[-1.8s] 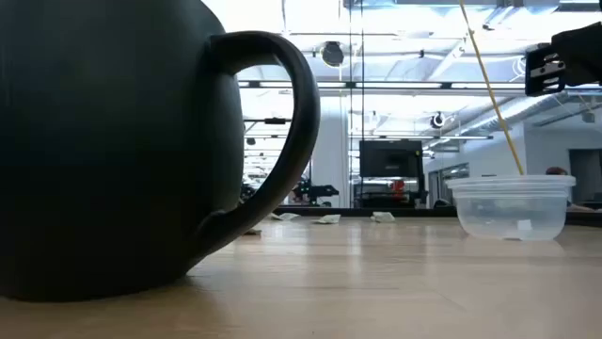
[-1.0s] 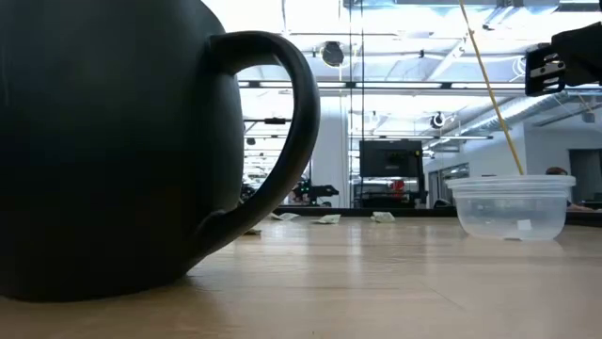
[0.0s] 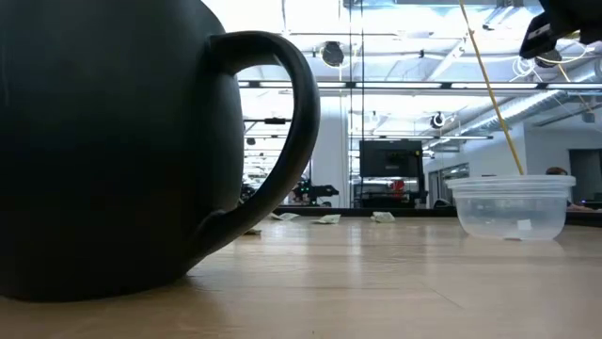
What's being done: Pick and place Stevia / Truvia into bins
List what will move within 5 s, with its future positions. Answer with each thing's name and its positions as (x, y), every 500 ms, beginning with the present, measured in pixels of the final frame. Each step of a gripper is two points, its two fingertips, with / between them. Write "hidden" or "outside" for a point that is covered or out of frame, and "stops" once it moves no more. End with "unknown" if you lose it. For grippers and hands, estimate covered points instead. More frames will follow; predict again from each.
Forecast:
white and green sweetener packet: (382, 217) (382, 217) (382, 217) (382, 217) (381, 216) (378, 213) (375, 210) (383, 196) (438, 151) (499, 181) (506, 225)
right gripper: (529, 28)/(521, 55) (461, 61)/(460, 73) (403, 118)/(407, 120) (374, 185)/(384, 187) (367, 207)/(379, 211) (368, 207)/(374, 210) (372, 205)/(376, 208) (386, 190)/(390, 193) (443, 143)/(449, 147) (498, 162)/(507, 166) (474, 164)/(482, 169)

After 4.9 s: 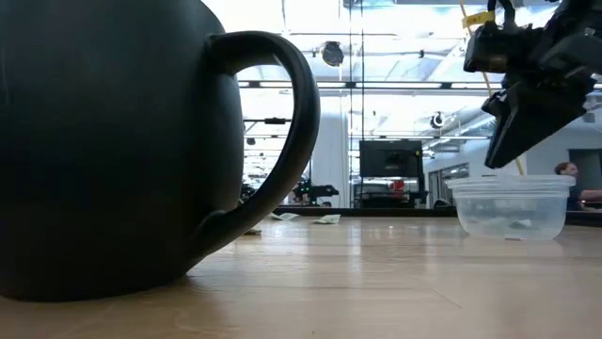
white and green sweetener packet: (327, 219) (327, 219) (327, 219) (327, 219) (326, 219) (322, 219) (322, 219) (316, 220) (314, 220) (310, 220) (299, 218)
right gripper: (486, 164)/(495, 168) (422, 165)/(431, 175) (359, 166)/(368, 182) (331, 183)/(342, 199) (328, 205)/(341, 219) (324, 202)/(336, 218) (329, 209)/(337, 218) (328, 208)/(333, 216) (328, 210)/(331, 215) (318, 205)/(324, 214) (298, 201)/(309, 211)

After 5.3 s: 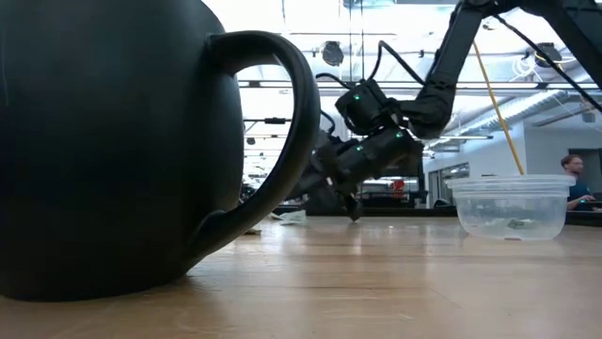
white and green sweetener packet: (293, 218) (288, 221) (312, 219) (381, 218) (450, 217) (506, 216) stops
right gripper: (286, 199)/(300, 210) (288, 212)/(302, 221) (323, 211)/(329, 222) (379, 188)/(385, 197) (435, 165)/(441, 172) (468, 125)/(473, 131) (419, 43)/(419, 52) (423, 42)/(414, 59) (419, 42)/(412, 59) (426, 78)/(420, 95) (432, 58)/(423, 78)

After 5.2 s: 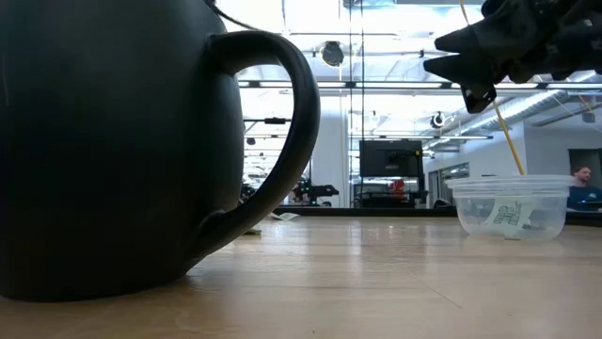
right gripper: (435, 43)/(423, 65) (435, 42)/(423, 63) (435, 42)/(423, 63) (435, 44)/(424, 65) (435, 45)/(424, 66) (435, 49)/(424, 71) (435, 47)/(424, 69) (433, 44)/(422, 66) (430, 44)/(420, 65) (419, 49)/(410, 69) (375, 74)/(373, 91)

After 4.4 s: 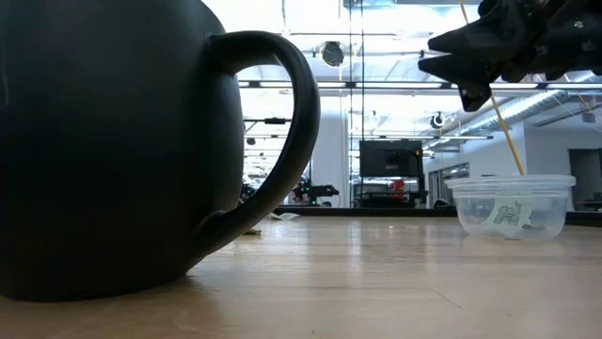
right gripper: (428, 43)/(418, 64) (384, 69)/(380, 87) (340, 95)/(343, 109) (298, 155)/(309, 169) (293, 191)/(310, 201) (293, 195)/(311, 209) (291, 199)/(307, 216) (294, 198)/(306, 210) (294, 191)/(300, 193) (282, 172)/(291, 176) (274, 147)/(287, 159)

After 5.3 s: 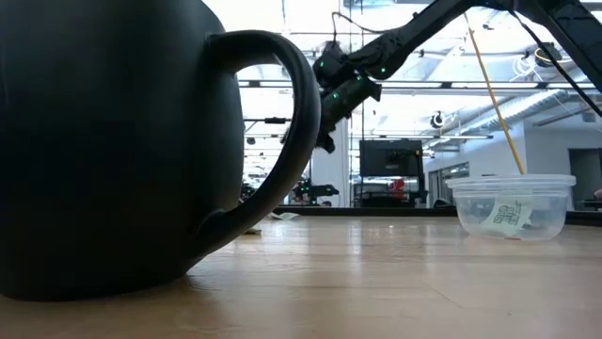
right gripper: (281, 142)/(291, 156) (281, 147)/(290, 156) (274, 160)/(285, 166) (280, 175)/(290, 180) (288, 186)/(295, 190) (291, 190)/(298, 193) (295, 193)/(301, 195) (294, 195)/(300, 197) (292, 196)/(298, 198) (290, 197)/(296, 199) (271, 169)/(283, 182)

